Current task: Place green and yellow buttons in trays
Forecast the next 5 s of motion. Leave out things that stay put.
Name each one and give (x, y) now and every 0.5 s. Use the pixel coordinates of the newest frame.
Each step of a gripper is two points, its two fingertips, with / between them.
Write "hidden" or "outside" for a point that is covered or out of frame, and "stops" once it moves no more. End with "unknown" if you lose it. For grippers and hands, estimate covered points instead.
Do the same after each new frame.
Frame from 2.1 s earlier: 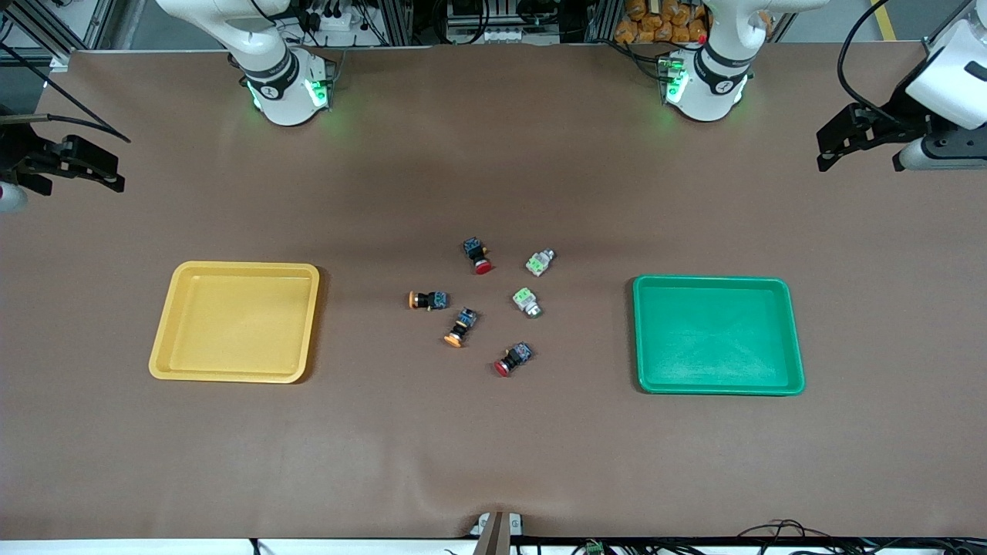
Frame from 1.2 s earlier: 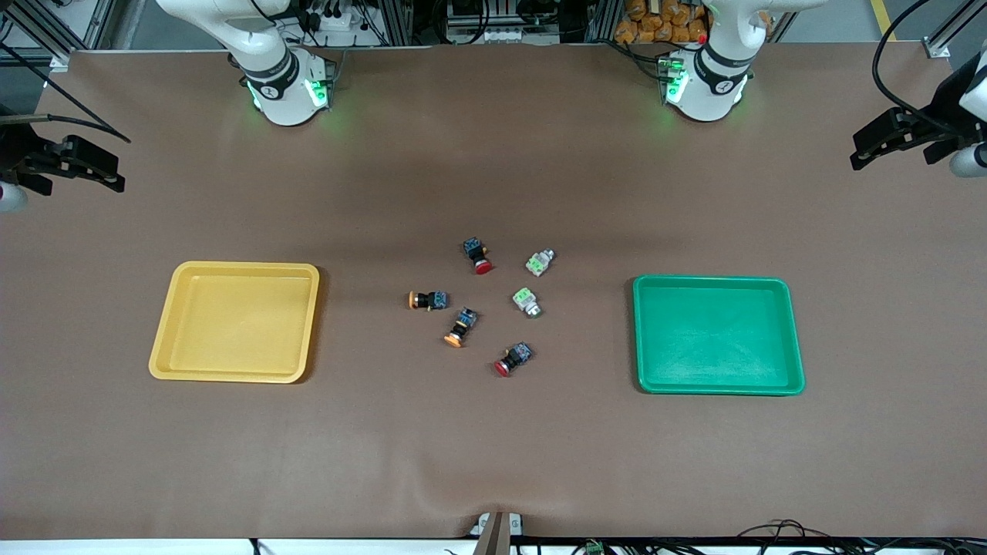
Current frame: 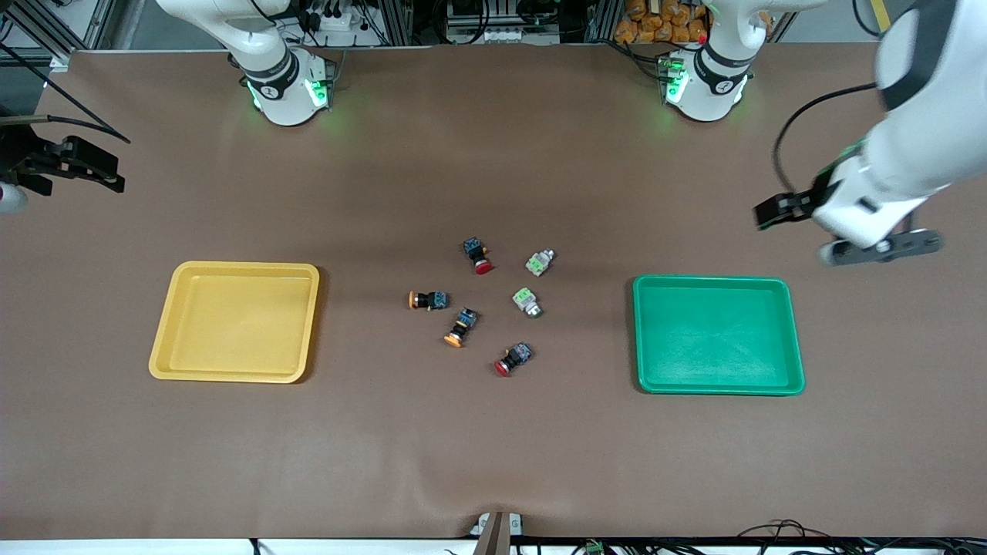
green and white button: (540, 262) (540, 262) (540, 262) (540, 262) (540, 262) (540, 262) (540, 262) hidden hidden hidden (663, 291)
robot's left gripper: (763, 225)/(821, 217) (675, 253)/(725, 240) (608, 269)/(649, 249) (570, 271)/(604, 246) (545, 278)/(575, 252) (539, 280)/(568, 256) (534, 279)/(563, 255) (531, 277)/(559, 253) (531, 274)/(552, 255) (553, 288)/(571, 269) (654, 301)/(676, 280)
robot's right gripper: (54, 189)/(121, 186) (56, 191)/(123, 188) (56, 191)/(123, 188) (56, 191)/(123, 188) (54, 192)/(121, 189) (53, 209)/(119, 207) (79, 239)/(139, 238) (134, 274)/(186, 271) (210, 297)/(257, 304) (279, 289)/(322, 308) (348, 284)/(379, 317)

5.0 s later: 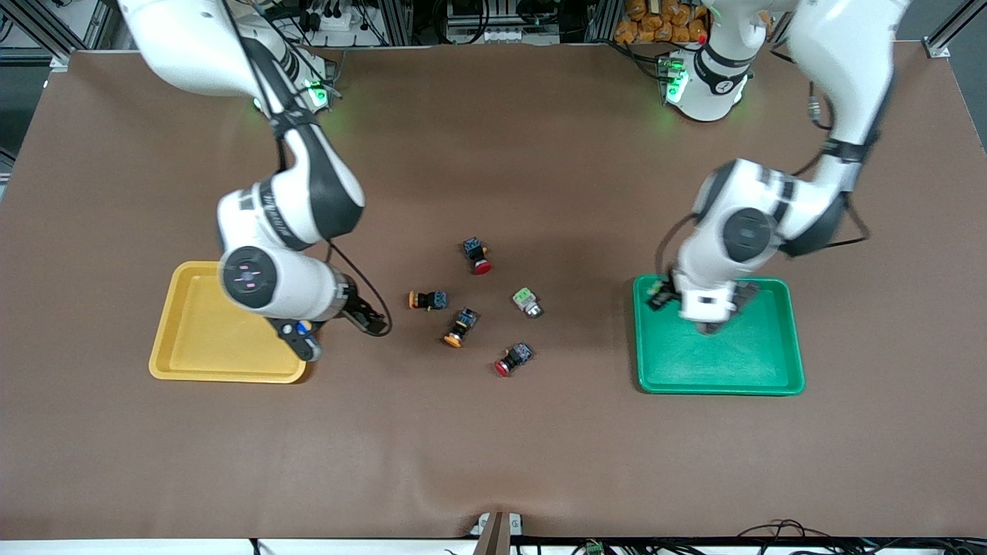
green and white button: (663, 291) (736, 304) (735, 306) hidden (734, 307) (734, 307) (734, 307) (734, 307) hidden (734, 307) (734, 307)
green and white button: (526, 302) (526, 302) (526, 302) (526, 302) (526, 302) (530, 307) (535, 312) (543, 318) (656, 330) (697, 341) (696, 344)
yellow-capped black button: (427, 301) (427, 301) (427, 301) (427, 301) (400, 303) (342, 305) (276, 306) (213, 307) (225, 311) hidden hidden
robot's left gripper: (656, 301)/(677, 281) (731, 310)/(753, 292) (741, 320)/(772, 294) (673, 320)/(704, 292) (544, 317)/(570, 287) (518, 311)/(544, 283) (521, 310)/(535, 295) (542, 326)/(554, 314) (656, 338)/(671, 326) (699, 344)/(718, 331) (712, 361)/(752, 337)
robot's right gripper: (349, 284)/(380, 318) (396, 284)/(421, 317) (415, 288)/(436, 318) (418, 292)/(431, 311) (402, 296)/(414, 311) (311, 309)/(324, 319) (226, 315)/(241, 319) (207, 310)/(220, 312) (207, 311)/(241, 315) (275, 307)/(310, 320) (355, 316)/(390, 335)

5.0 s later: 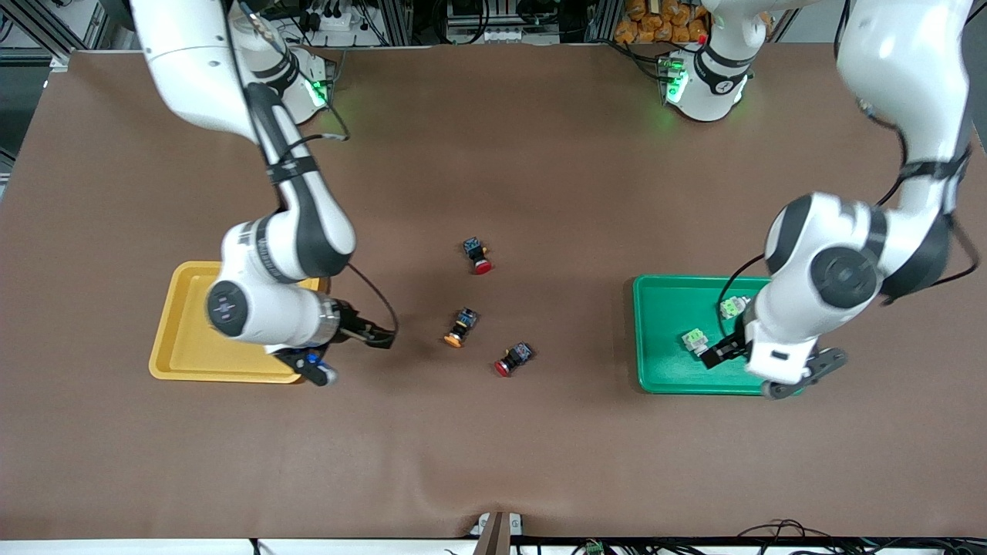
yellow-capped black button: (460, 327) (460, 327) (460, 327) (433, 333) (348, 336) (271, 328) (254, 319) stops
robot's left gripper: (713, 361)/(753, 337) (761, 305)/(817, 286) (828, 272)/(890, 259) (900, 243)/(965, 231) (908, 242)/(973, 228) (904, 233)/(970, 220) (871, 227)/(937, 217) (836, 222)/(904, 217) (813, 199)/(881, 194) (816, 190)/(884, 184) (842, 182)/(903, 174)
robot's right gripper: (357, 316)/(391, 335) (427, 316)/(461, 334) (452, 314)/(474, 327) (443, 325)/(454, 332) (341, 328)/(354, 335) (257, 322)/(270, 326) (242, 317)/(272, 323) (201, 336)/(243, 340) (107, 324)/(160, 327) (38, 249)/(99, 250) (12, 211)/(75, 212)

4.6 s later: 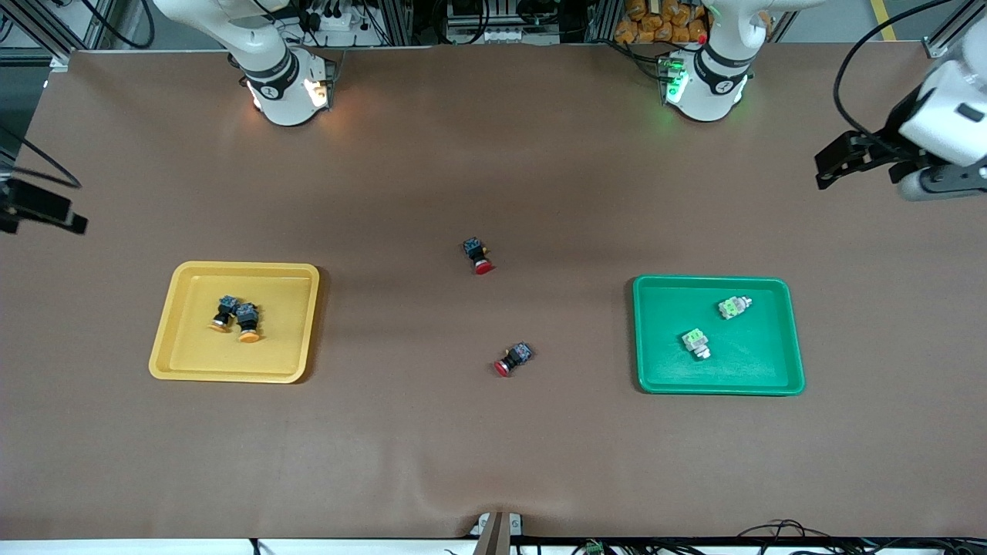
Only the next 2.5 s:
robot's right gripper: (21, 227)/(84, 227) (13, 208)/(77, 209) (19, 205)/(80, 204) (36, 190)/(100, 186) (37, 188)/(101, 182) (46, 188)/(111, 181)

